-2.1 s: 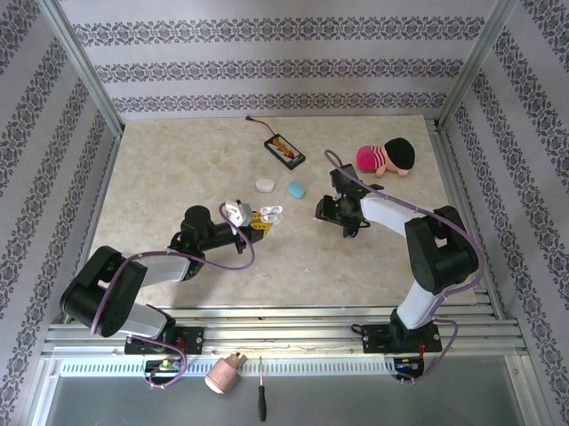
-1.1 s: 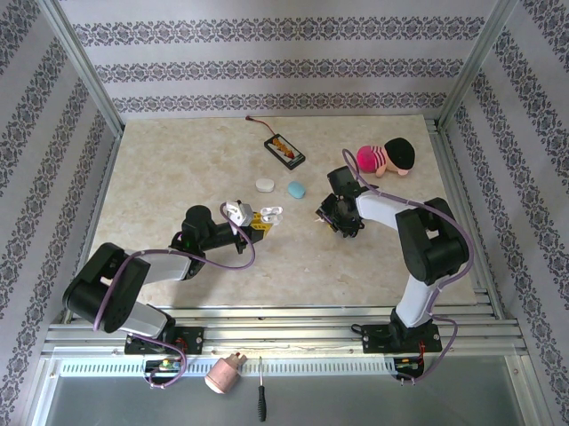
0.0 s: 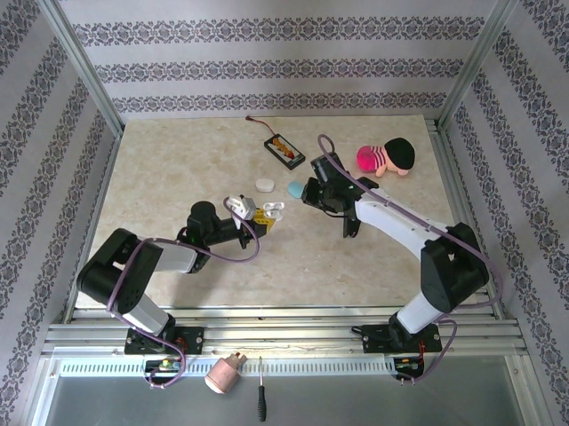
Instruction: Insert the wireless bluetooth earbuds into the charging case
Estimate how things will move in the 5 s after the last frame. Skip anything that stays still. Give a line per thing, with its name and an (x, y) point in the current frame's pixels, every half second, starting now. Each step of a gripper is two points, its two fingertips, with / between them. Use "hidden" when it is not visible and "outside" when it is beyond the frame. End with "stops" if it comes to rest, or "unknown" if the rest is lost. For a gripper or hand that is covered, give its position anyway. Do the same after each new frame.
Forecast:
white earbud charging case: (274, 210) (271, 206) (268, 202) (267, 199) (266, 197) stops
robot's left gripper: (270, 216)/(272, 220) (266, 208)/(269, 212) (266, 207)/(268, 211) (266, 207)/(268, 211) (265, 206)/(268, 209) stops
robot's right gripper: (307, 195)/(312, 197) (291, 190)/(296, 190) (284, 193)/(288, 193) (280, 195)/(284, 195) (278, 196)/(283, 196) (276, 196)/(282, 196) (269, 195)/(285, 194) (286, 192)/(298, 191) (281, 196)/(292, 195) (274, 200)/(286, 200) (281, 190)/(297, 190)

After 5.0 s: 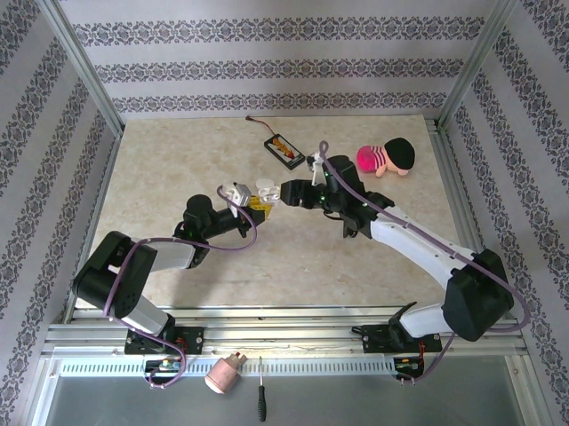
white earbud charging case: (269, 194) (274, 200) (275, 203) (274, 207) (275, 214) (275, 217) (274, 216) hidden (281, 223) stops
robot's left gripper: (267, 202)/(269, 206) (272, 204)/(274, 208) (272, 205)/(274, 210) (272, 205)/(274, 210) (273, 215)/(274, 220) (273, 217)/(273, 222) (272, 213)/(273, 224) (257, 199)/(268, 226) (241, 202)/(258, 231) (240, 213)/(256, 241) (204, 205)/(231, 223)
robot's right gripper: (281, 190)/(297, 190) (275, 187)/(292, 189) (276, 191)/(293, 194) (281, 201)/(297, 195) (293, 226)/(296, 199) (281, 226)/(281, 210) (280, 220)/(281, 214) (285, 212)/(289, 207) (281, 226)/(286, 224) (282, 225)/(294, 221) (312, 186)/(339, 177)

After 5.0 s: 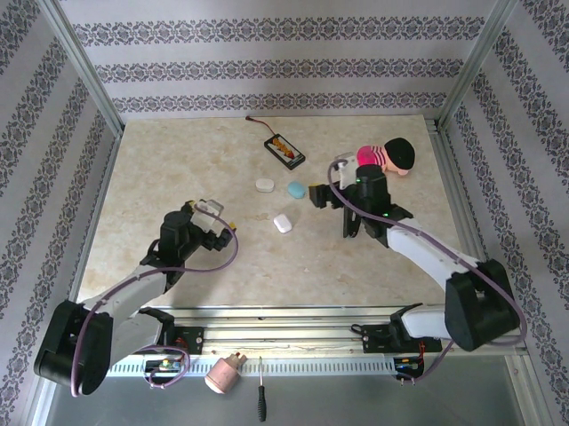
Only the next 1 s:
robot's left gripper: (203, 205)/(230, 223) (173, 204)/(204, 210) (171, 193)/(201, 195)
robot's right gripper: (313, 185)/(340, 176) (362, 191)/(392, 189) (366, 193)/(396, 193)

